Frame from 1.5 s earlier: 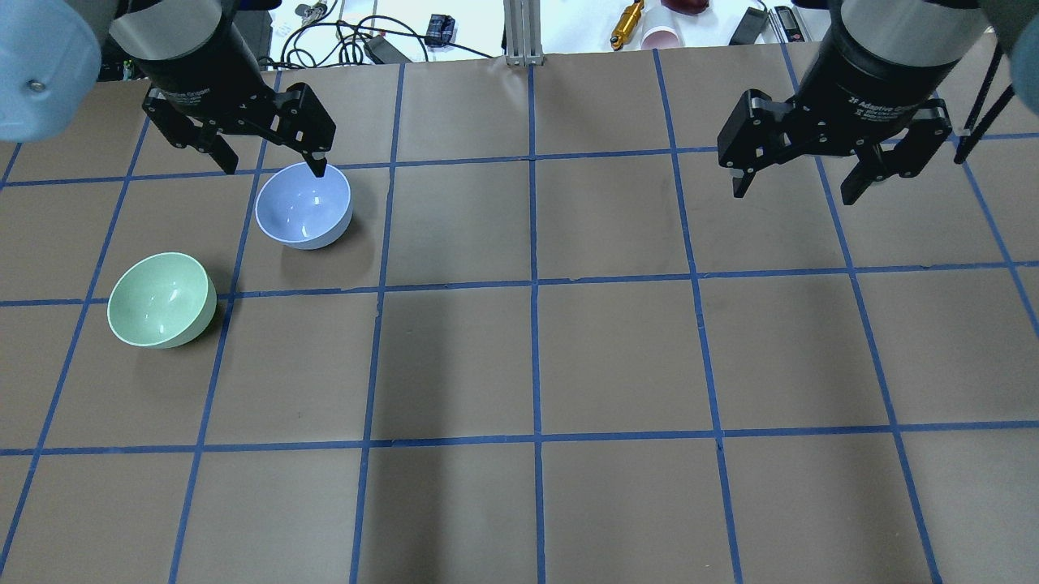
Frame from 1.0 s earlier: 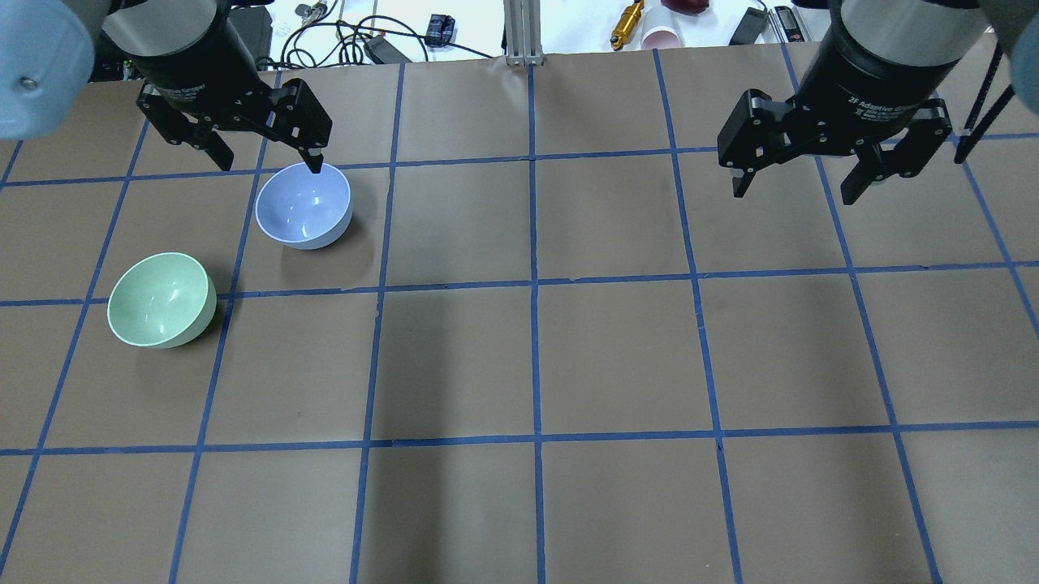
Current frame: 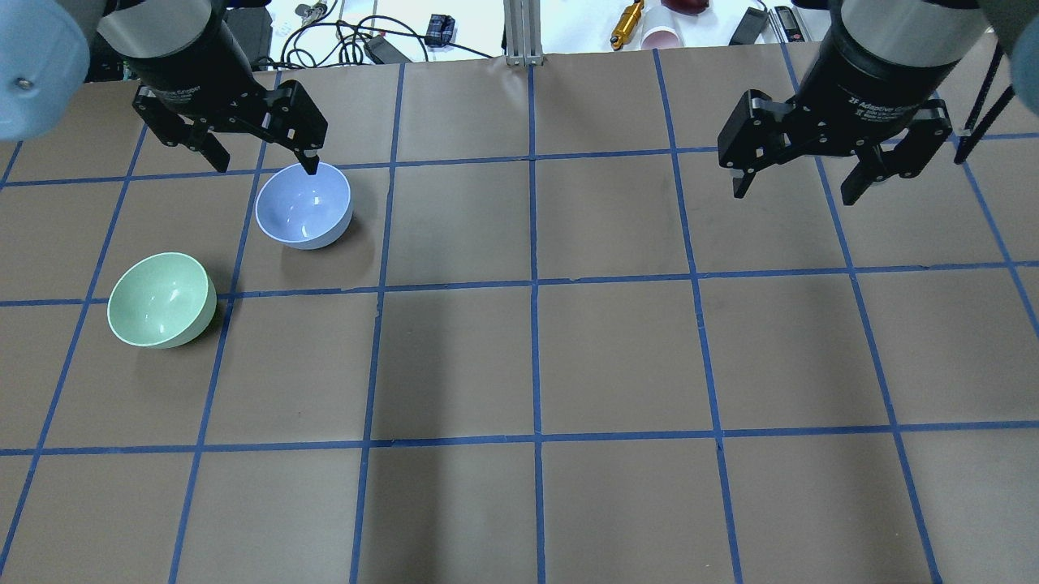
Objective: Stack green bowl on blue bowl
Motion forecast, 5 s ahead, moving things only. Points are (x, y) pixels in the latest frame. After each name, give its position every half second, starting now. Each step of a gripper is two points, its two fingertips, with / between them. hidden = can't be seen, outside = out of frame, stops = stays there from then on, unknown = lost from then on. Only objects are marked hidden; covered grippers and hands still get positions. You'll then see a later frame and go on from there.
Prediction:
robot's left gripper: (229, 166)/(310, 167) (182, 168)/(262, 166) (101, 188)/(178, 180) (58, 213)/(128, 210) (35, 240)/(99, 240) (54, 277)/(112, 278) (81, 290)/(135, 294) (94, 297)/(145, 302) (97, 307)/(147, 310) (114, 318)/(149, 320) (129, 322)/(134, 323)

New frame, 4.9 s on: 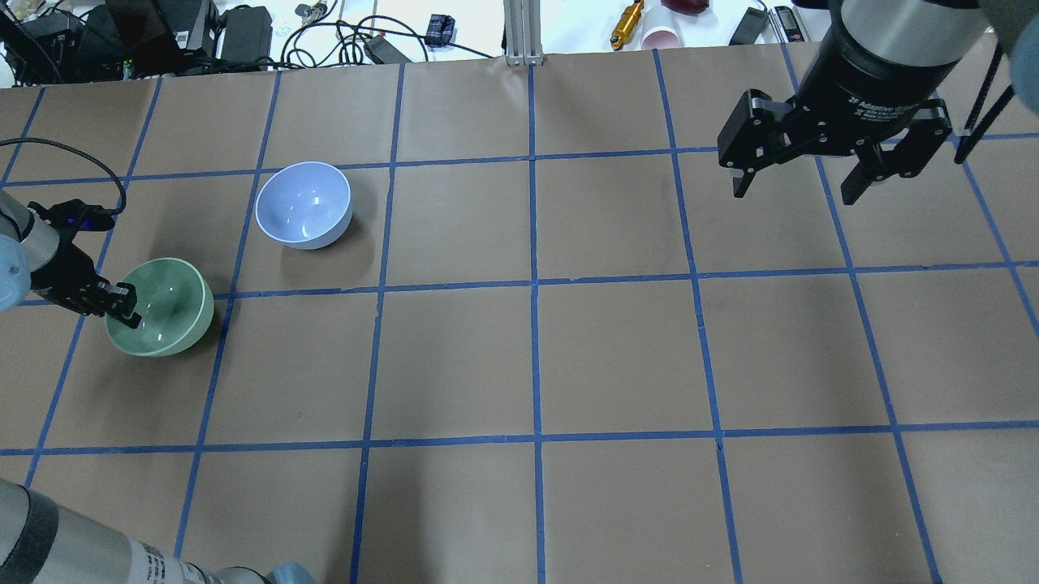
green bowl: (159, 307) (153, 300) (147, 294) (143, 286) (142, 272) (158, 246) (203, 211) (248, 189) (272, 176) (282, 181) (291, 190)
robot's left gripper: (128, 322)/(138, 322) (126, 322)/(130, 322) (120, 308)/(123, 308) (111, 298)/(114, 298) (109, 289)/(111, 288) (121, 260)/(123, 259) (170, 230)/(173, 229) (217, 214)/(220, 213) (240, 201)/(242, 200) (245, 204)/(253, 201) (234, 207)/(262, 195)

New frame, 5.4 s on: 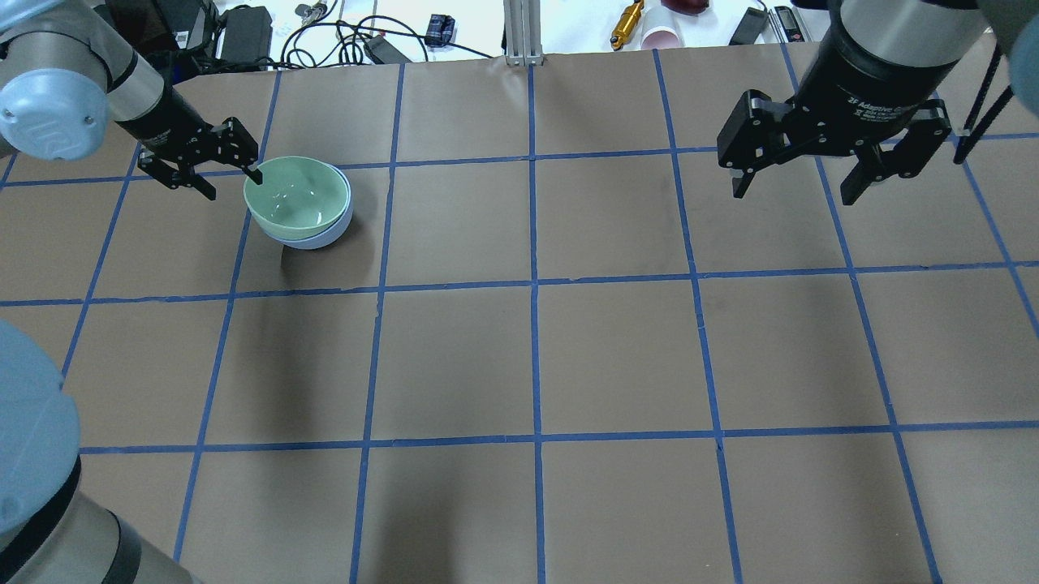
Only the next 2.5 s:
robot's left gripper: (218, 195)/(259, 181) (226, 175)/(291, 172) (225, 164)/(300, 165) (226, 161)/(305, 160) (216, 159)/(298, 158) (212, 157)/(295, 156)

